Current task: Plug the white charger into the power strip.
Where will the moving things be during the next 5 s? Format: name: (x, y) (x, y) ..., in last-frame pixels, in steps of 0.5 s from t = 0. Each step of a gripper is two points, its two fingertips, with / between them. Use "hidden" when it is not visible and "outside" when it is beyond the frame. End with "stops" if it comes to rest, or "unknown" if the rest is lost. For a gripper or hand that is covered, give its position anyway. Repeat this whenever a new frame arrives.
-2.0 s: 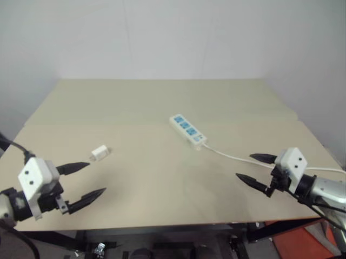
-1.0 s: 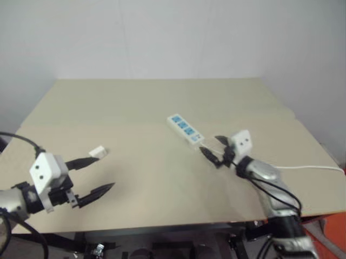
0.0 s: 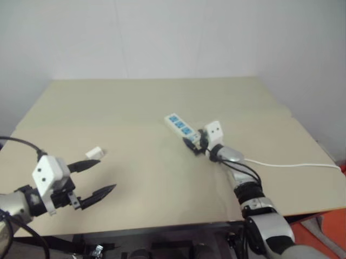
white power strip with blue sockets: (183, 129) (182, 129) (181, 130) (180, 130) (169, 157) (163, 172) stops
left gripper: (101, 161)/(117, 184) (101, 161)/(117, 184) (101, 161)/(116, 184) (99, 160)/(115, 185) (102, 147)/(111, 173) (102, 141)/(106, 165) (96, 142)/(103, 164) (91, 144)/(101, 163) (89, 147)/(98, 163) (92, 149)/(103, 163) (96, 152)/(103, 159)
right gripper: (198, 130)/(183, 138) (198, 136)/(181, 142) (196, 135)/(180, 142) (195, 135)/(180, 142) (190, 154)/(181, 171) (184, 164)/(178, 184) (183, 165)/(177, 185) (182, 165)/(176, 185) (182, 166)/(175, 186) stops

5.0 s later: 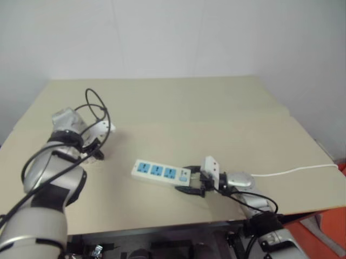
white power strip with blue sockets: (161, 173) (161, 173) (161, 178) stops
white charger: (92, 154) (96, 148) (135, 134) (168, 152) (168, 161) (168, 170) (171, 172) (172, 171) (170, 172) stops
left gripper: (96, 152)/(103, 159) (99, 145)/(105, 152) (142, 127)/(143, 134) (174, 143)/(176, 151) (174, 153)/(176, 161) (174, 163)/(176, 171) (177, 165)/(180, 173) (178, 163)/(180, 171) (176, 165)/(178, 173) (178, 165)/(181, 173) (179, 166)/(181, 175)

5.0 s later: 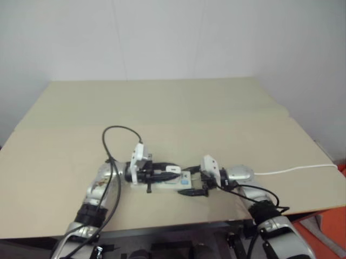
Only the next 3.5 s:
left gripper: (179, 166)/(181, 175) (177, 169)/(179, 178) (174, 169)/(175, 179) (169, 169)/(170, 182) (162, 164)/(164, 186) (153, 164)/(154, 187) (128, 159)/(132, 180) (114, 158)/(128, 176)
right gripper: (182, 170)/(177, 192) (181, 170)/(177, 192) (181, 170)/(177, 192) (182, 171)/(178, 192) (184, 172)/(181, 193) (188, 172)/(185, 194) (216, 162)/(212, 185) (232, 162)/(222, 181)

